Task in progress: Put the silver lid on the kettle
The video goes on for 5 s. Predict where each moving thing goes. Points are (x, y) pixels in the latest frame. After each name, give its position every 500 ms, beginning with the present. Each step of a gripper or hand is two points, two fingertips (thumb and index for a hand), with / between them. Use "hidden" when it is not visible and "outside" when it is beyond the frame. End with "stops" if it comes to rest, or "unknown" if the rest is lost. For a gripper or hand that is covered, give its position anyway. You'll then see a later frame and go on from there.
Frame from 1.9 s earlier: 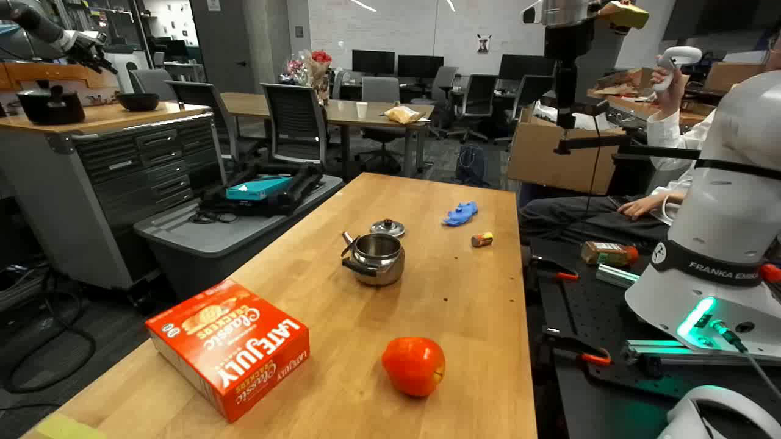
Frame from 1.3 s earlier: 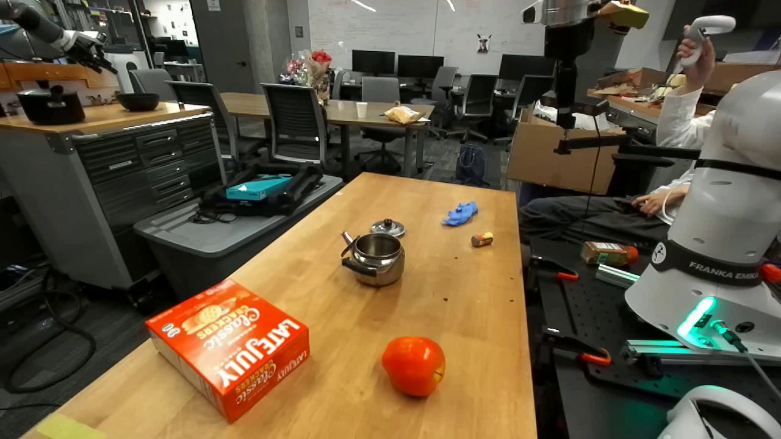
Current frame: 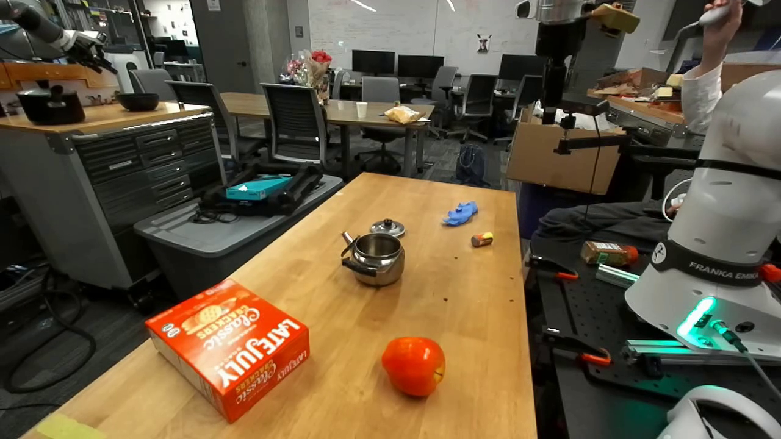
white VR controller: (718, 11) (676, 22) (639, 43) (623, 64) (617, 88) (616, 100) (615, 113) (612, 124) (608, 132) (603, 140) (602, 152)
human hand on the left: (725, 2)/(707, 6) (676, 24)/(649, 35) (639, 45)/(611, 57) (625, 66)/(598, 76) (619, 92)/(594, 97) (618, 105)/(594, 109) (617, 118)/(594, 121) (615, 130)/(593, 134) (611, 140)/(589, 147) (607, 148)/(584, 158) (607, 153)/(585, 165)
gripper: (546, 107)/(548, 122) (511, 108)/(510, 123) (474, 118)/(468, 131) (443, 125)/(432, 137) (421, 135)/(408, 148) (414, 153)/(405, 167) (410, 168)/(404, 181) (401, 180)/(393, 192) (396, 189)/(386, 200) (397, 197)/(386, 208) (398, 203)/(388, 214)

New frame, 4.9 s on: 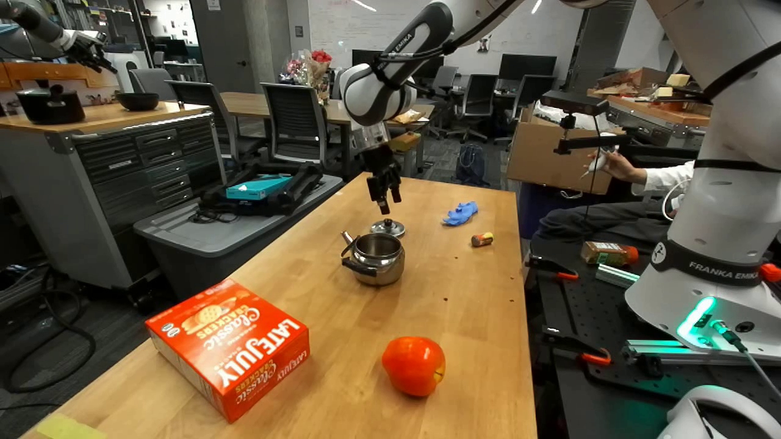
silver lid: (387, 228) (387, 228) (387, 228) (387, 228) (387, 228) (388, 228) (388, 228) (387, 224) (387, 212) (392, 202) (406, 199)
white VR controller: (602, 151) (602, 156) (600, 159) (602, 160) (604, 162) (606, 158) (611, 146) (629, 123) (650, 103) (672, 80) (666, 65)
human hand on the left: (607, 152)/(585, 165) (608, 156)/(586, 168) (608, 159)/(586, 171) (608, 160)/(587, 169) (609, 162)/(589, 168) (612, 157)/(592, 165) (616, 150)/(596, 157) (631, 125)/(610, 131) (651, 105)/(628, 108) (670, 81)/(642, 91) (662, 68)/(628, 82)
gripper: (398, 202)/(388, 213) (398, 204)/(386, 215) (398, 204)/(386, 215) (397, 209)/(386, 219) (398, 217)/(388, 227) (395, 220)/(391, 224) (395, 221)/(392, 224) (393, 216)/(389, 219) (393, 205)/(390, 209) (400, 195)/(397, 199) (413, 192)/(412, 195)

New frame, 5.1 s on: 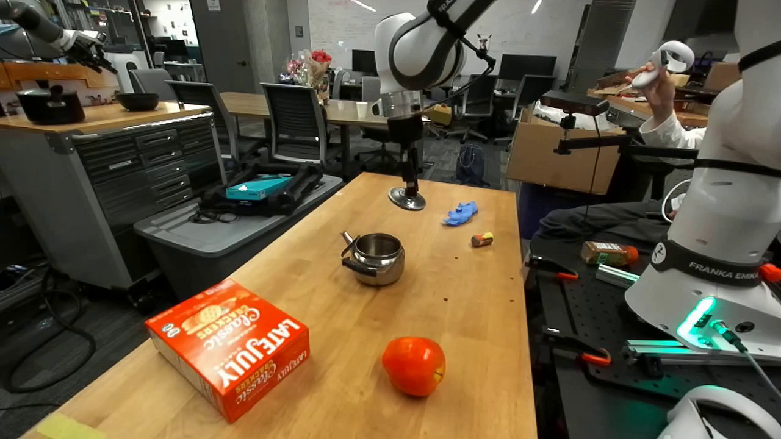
silver lid: (408, 199) (405, 198) (400, 205) (394, 213) (388, 220) (385, 227) (386, 234) (386, 239) (384, 238) stops
white VR controller: (665, 63) (651, 67) (637, 70) (628, 72) (619, 75) (613, 78) (614, 80) (616, 80) (615, 77) (609, 84) (610, 88)
human hand on the left: (660, 66)/(626, 80) (646, 70)/(614, 82) (634, 75)/(602, 87) (626, 78)/(596, 87) (618, 82)/(591, 87) (613, 86)/(587, 88) (613, 87)/(588, 89) (615, 86)/(589, 89) (614, 85)/(588, 88) (608, 92)/(585, 95) (611, 97)/(587, 97)
gripper: (414, 191)/(413, 195) (412, 189)/(412, 194) (406, 197)/(407, 202) (402, 206)/(403, 212) (392, 215)/(394, 220) (391, 216)/(392, 222) (393, 223)/(394, 229) (390, 228)/(392, 234) stops

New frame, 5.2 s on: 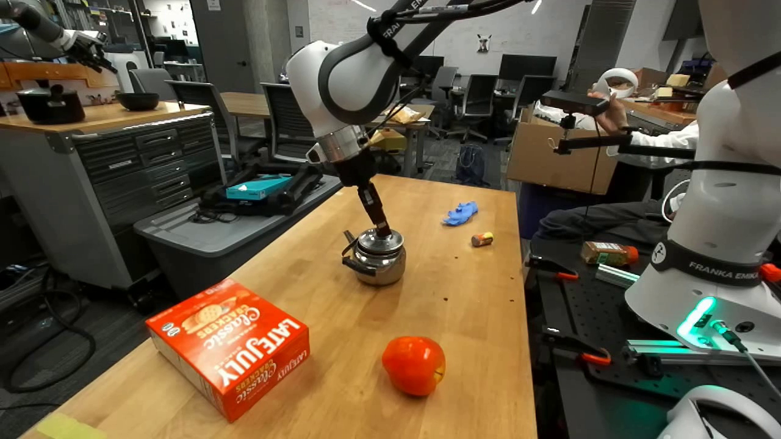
silver kettle: (376, 259) (376, 259) (376, 259) (376, 259) (376, 259) (376, 259) (376, 259) (376, 259) (379, 258) (386, 256) (392, 256)
white VR controller: (613, 87) (621, 76) (619, 81) (619, 84) (618, 84) (618, 87) (619, 87) (622, 85) (632, 79) (641, 73) (646, 66)
human hand on the left: (613, 95)/(588, 95) (619, 84)/(594, 86) (618, 89)/(591, 90) (617, 91)/(591, 93) (617, 91)/(590, 93) (617, 94)/(590, 94) (618, 94)/(592, 95) (621, 92)/(595, 94) (631, 85)/(606, 88) (640, 79)/(615, 83) (645, 72)/(620, 75)
gripper: (385, 229)/(387, 234) (385, 229)/(387, 234) (384, 229)/(387, 234) (385, 230)/(387, 235) (385, 230)/(387, 235) (385, 230)/(387, 235) (384, 230)/(387, 235) (381, 230)/(384, 235) (383, 229)/(385, 234) (393, 230)/(396, 235) (400, 226)/(406, 234)

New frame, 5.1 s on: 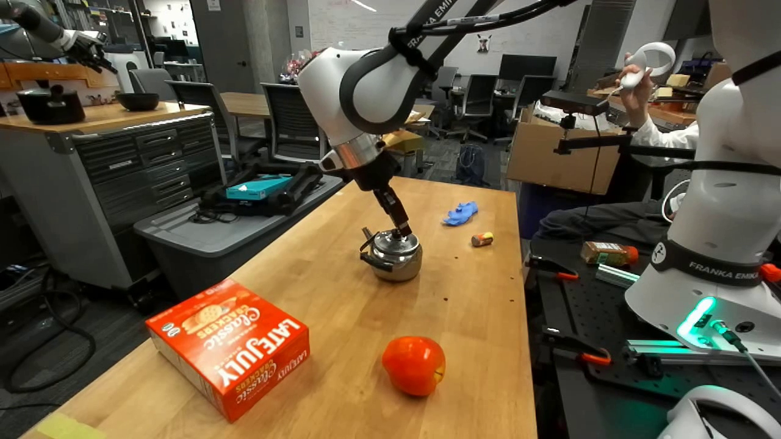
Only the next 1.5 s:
white VR controller: (647, 65) (666, 30) (678, 22) (690, 15)
human hand on the left: (646, 71)/(621, 74) (663, 35)/(637, 45) (680, 23)/(655, 33) (696, 12)/(673, 22)
gripper: (400, 224)/(407, 233) (400, 195)/(415, 211) (420, 167)/(428, 179) (459, 134)/(456, 140)

